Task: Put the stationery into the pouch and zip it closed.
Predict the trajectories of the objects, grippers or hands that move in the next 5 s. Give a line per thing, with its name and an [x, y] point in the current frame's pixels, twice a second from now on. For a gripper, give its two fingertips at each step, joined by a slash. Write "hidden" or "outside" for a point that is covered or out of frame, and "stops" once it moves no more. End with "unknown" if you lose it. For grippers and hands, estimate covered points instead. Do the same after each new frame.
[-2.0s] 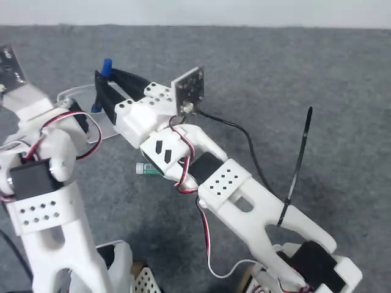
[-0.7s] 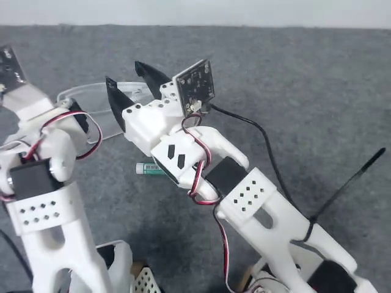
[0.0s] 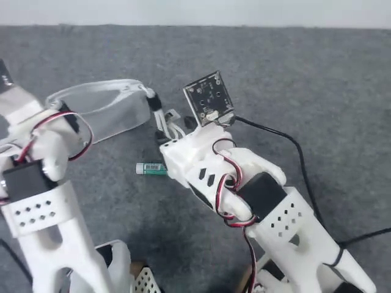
translucent mesh zipper pouch: [99, 112] [78, 113] [66, 114] [66, 114] [66, 114] [66, 114] [66, 114] [66, 115] [69, 115] [84, 112] [100, 109]
green and white glue stick: [156, 168] [156, 168] [155, 168] [154, 168] hidden hidden hidden hidden hidden hidden [159, 149]
left gripper: [58, 105]/[62, 102] [33, 114]/[37, 111] [18, 119]/[22, 116] [18, 119]/[22, 116] [18, 119]/[22, 116] [18, 119]/[22, 116] [19, 118]/[23, 115] [21, 116]/[25, 113] [26, 114]/[30, 111] [46, 108]/[50, 105] [65, 102]/[70, 99]
right gripper: [157, 131]/[185, 117] [155, 156]/[177, 138] [152, 172]/[168, 153] [148, 176]/[160, 157] [150, 177]/[159, 160] [153, 177]/[159, 164] [155, 178]/[160, 166] [157, 179]/[163, 168] [158, 178]/[165, 167] [152, 166]/[163, 154] [147, 154]/[161, 142]

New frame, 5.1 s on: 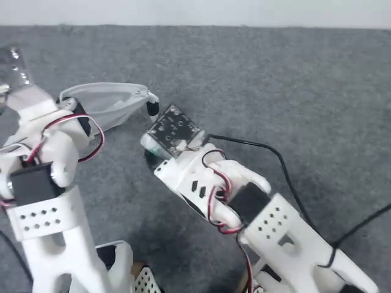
green and white glue stick: [159, 149] [139, 118] [120, 88] [108, 83] [115, 84] [116, 86] [101, 104] stops
right gripper: [146, 151]/[160, 139] [125, 118]/[144, 107] [104, 84]/[129, 76] [92, 78]/[117, 71] [101, 79]/[124, 76] [103, 82]/[125, 80] [108, 87]/[127, 76] [123, 89]/[144, 78] [141, 111]/[162, 99] [141, 121]/[160, 107] [143, 113]/[161, 100]

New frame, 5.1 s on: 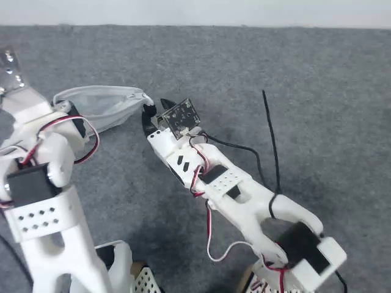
translucent mesh zipper pouch: [98, 110] [98, 110] [98, 110] [97, 109] [99, 111] [104, 115] [109, 118] [138, 123] [176, 126] [183, 121] [184, 120]
blue pen: hidden hidden hidden hidden hidden [114, 123] [118, 128] [137, 124] [160, 116] [163, 116] [165, 115]
green and white glue stick: [101, 104] [101, 104] [101, 103] [101, 103] [103, 107] [109, 114] hidden hidden [169, 111] [172, 110] [174, 109]
left gripper: [65, 104]/[70, 101] [65, 104]/[70, 101] [65, 104]/[70, 101] [64, 104]/[69, 101] [70, 104]/[75, 101] [81, 104]/[86, 101] [101, 102]/[106, 100] [138, 112]/[143, 111] [172, 127]/[178, 128] [161, 130]/[174, 134] [137, 131]/[172, 145]
right gripper: [144, 110]/[161, 98] [142, 110]/[160, 97] [141, 107]/[158, 92] [141, 104]/[153, 94] [143, 114]/[153, 107] [148, 132]/[158, 125] [150, 169]/[160, 159] [155, 184]/[167, 173] [165, 175]/[179, 164] [180, 156]/[196, 147] [185, 152]/[202, 144]

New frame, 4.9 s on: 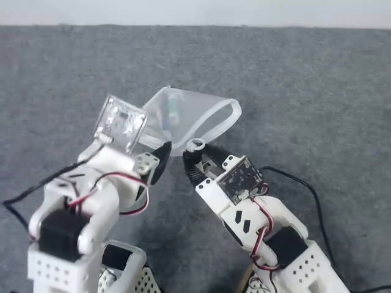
blue pen: [165, 115] [167, 114] [169, 116] [170, 117] [170, 117] [170, 116] [170, 116] [170, 119] stops
beige pen: [153, 132] [156, 131] [157, 133] [158, 134] [158, 135] [158, 136] [159, 137] [158, 139] stops
white eraser with barcode: [148, 121] [151, 121] [152, 122] [153, 123] [153, 124] [154, 125] [156, 128] [156, 130] stops
left gripper: [136, 129]/[170, 142] [144, 138]/[180, 156] [165, 153]/[194, 178] [172, 143]/[198, 168] [183, 140]/[199, 159] [193, 137]/[200, 150] [193, 134]/[200, 139] [192, 136]/[198, 142] [191, 138]/[197, 144] [189, 138]/[195, 144] [188, 138]/[194, 143]
right gripper: [184, 152]/[200, 144] [191, 151]/[208, 142] [192, 154]/[209, 145] [195, 155]/[211, 146] [194, 156]/[210, 148] [195, 152]/[211, 145] [208, 132]/[222, 125] [217, 122]/[228, 115] [224, 116]/[234, 111] [231, 111]/[242, 105] [237, 106]/[248, 101]

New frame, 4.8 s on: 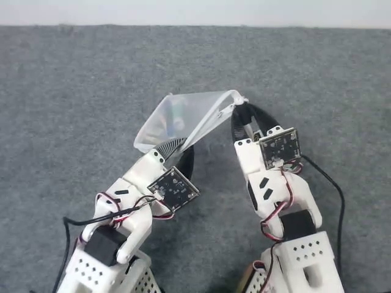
translucent mesh zipper pouch: [183, 121] [183, 121] [183, 121] [183, 121] [183, 121] [183, 120] [191, 123] [204, 128] [218, 134] [223, 136] [223, 136]
blue pen: [170, 121] [170, 121] [170, 121] [169, 121] [169, 121] [168, 120] [176, 121] [190, 124] [203, 126] [209, 127] [209, 127]
green and white glue stick: [178, 115] [178, 115] [178, 115] [177, 115] [177, 115] [175, 114] [182, 114] [194, 115] [206, 116] [211, 116] [211, 116]
pastel gradient pen: [166, 126] [166, 126] [165, 126] [165, 125] [165, 125] [164, 124] [173, 126] [187, 129] [202, 133] [208, 134] [208, 134]
beige pen: [156, 140] [156, 140] [156, 140] [156, 139] [156, 139] [155, 138] [164, 141] [181, 145] [197, 149] [203, 151] [203, 151]
white eraser with barcode: [155, 131] [155, 131] [155, 131] [155, 131] [155, 131] [154, 130] [160, 130] [171, 131] [181, 133] [186, 133] [186, 133]
left gripper: [188, 138]/[194, 143] [188, 138]/[194, 143] [187, 138]/[193, 144] [187, 139]/[193, 144] [187, 139]/[193, 144] [187, 139]/[193, 144] [186, 139]/[191, 144] [183, 140]/[187, 143] [180, 140]/[184, 142] [167, 134]/[170, 136] [146, 126]/[150, 127]
right gripper: [235, 107]/[247, 102] [238, 106]/[249, 100] [237, 105]/[249, 99] [240, 103]/[251, 97] [244, 101]/[256, 96] [245, 96]/[257, 91] [248, 95]/[258, 92] [251, 100]/[259, 99] [255, 105]/[260, 106] [256, 108]/[260, 108] [254, 108]/[258, 108]

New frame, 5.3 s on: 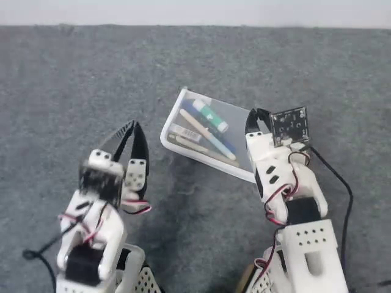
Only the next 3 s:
left gripper: [134, 120]/[137, 121] [135, 123]/[138, 124] [136, 125]/[139, 126] [138, 133]/[141, 133] [141, 148]/[145, 148] [145, 163]/[149, 164] [147, 172]/[151, 173]
right gripper: [253, 109]/[257, 108] [253, 117]/[258, 117] [254, 126]/[259, 125] [257, 137]/[262, 137] [264, 152]/[269, 152] [271, 167]/[276, 167] [276, 176]/[280, 176]

